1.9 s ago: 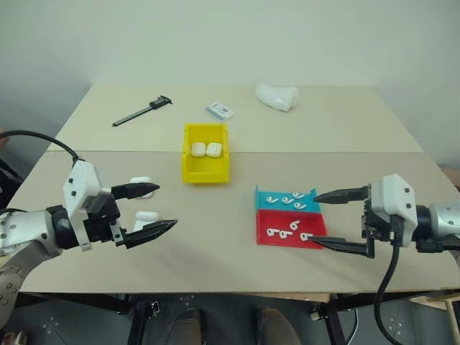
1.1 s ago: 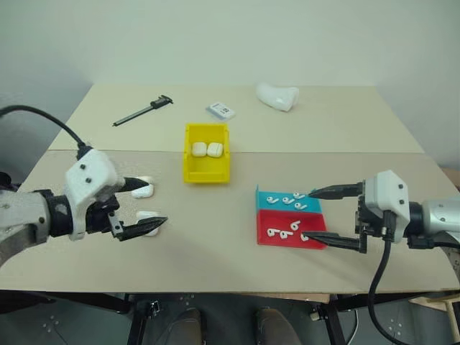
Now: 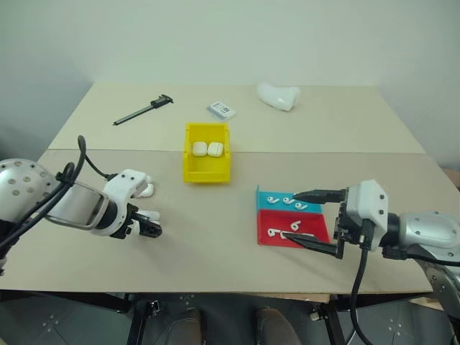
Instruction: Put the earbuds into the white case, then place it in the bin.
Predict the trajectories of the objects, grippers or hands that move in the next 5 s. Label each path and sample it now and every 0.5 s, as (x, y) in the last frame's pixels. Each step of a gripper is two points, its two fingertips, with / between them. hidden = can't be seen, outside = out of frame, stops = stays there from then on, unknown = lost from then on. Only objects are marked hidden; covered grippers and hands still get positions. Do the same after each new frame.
white earbud charging case: (147, 224) (147, 224) (154, 224) (156, 224) (150, 221) (160, 163) (208, 135) (247, 157) (253, 168) stops
left gripper: (139, 224)/(161, 231) (142, 224)/(168, 226) (142, 229)/(168, 233) (144, 230)/(169, 232) (139, 226)/(159, 230) (151, 164)/(177, 174) (205, 130)/(225, 153) (244, 148)/(261, 183) (250, 158)/(268, 195) stops
right gripper: (292, 197)/(282, 234) (289, 197)/(277, 233) (287, 198)/(275, 234) (286, 199)/(275, 234) (286, 199)/(275, 235) (292, 191)/(280, 227) (301, 184)/(289, 218) (305, 203)/(299, 229) (309, 227)/(304, 244) (308, 230)/(306, 246) (305, 229)/(303, 238)

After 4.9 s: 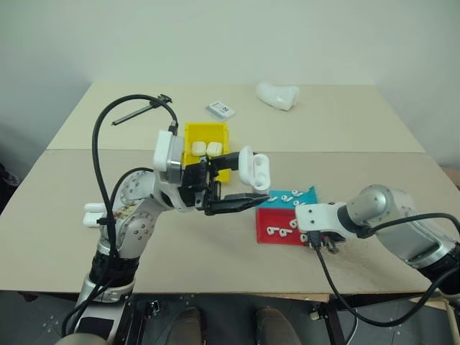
white earbud charging case: (254, 169) (253, 165) (256, 163) (265, 164) (267, 167) (267, 168) (265, 160) (242, 154) (233, 154) (228, 154) (227, 154)
white earbud: (305, 237) (301, 214) (301, 169) (294, 132) (275, 149) (275, 155) (270, 155) (247, 148) (237, 147) (232, 147) (231, 147)
left gripper: (251, 159)/(270, 196) (249, 157)/(269, 191) (254, 157)/(272, 189) (263, 157)/(279, 190) (265, 160)/(281, 192) (264, 161)/(279, 194) (262, 155)/(277, 186) (240, 148)/(256, 178) (230, 147)/(248, 177) (225, 148)/(244, 177) (224, 148)/(244, 178)
right gripper: (306, 234)/(305, 243) (301, 210)/(298, 219) (300, 165)/(294, 174) (294, 128)/(284, 136) (276, 144)/(267, 154) (277, 148)/(269, 161) (281, 146)/(263, 179) (291, 160)/(287, 187) (290, 176)/(289, 196) (286, 188)/(285, 202) (283, 193)/(282, 200)

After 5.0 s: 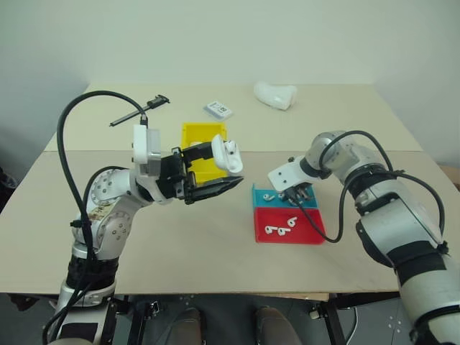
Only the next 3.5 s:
white earbud charging case: (227, 154) (229, 154) (244, 147) (254, 148) (256, 149) (265, 161) (277, 177) (266, 159)
white earbud: (231, 147) (234, 147) (249, 141) (258, 141) (260, 142) (269, 154) (281, 171) hidden
white earbud: (283, 197) (285, 180) (292, 137) (269, 140) (262, 151) (272, 168) (284, 184) hidden
left gripper: (224, 148)/(244, 178) (227, 147)/(246, 178) (242, 143)/(260, 172) (251, 143)/(269, 172) (253, 144)/(270, 173) (263, 155)/(278, 185) (274, 168)/(290, 199) (261, 150)/(278, 177)
right gripper: (283, 193)/(282, 200) (281, 177)/(282, 185) (292, 129)/(287, 140) (270, 134)/(263, 143) (265, 142)/(256, 161) (279, 144)/(273, 159) (263, 154)/(260, 160) (272, 151)/(268, 155)

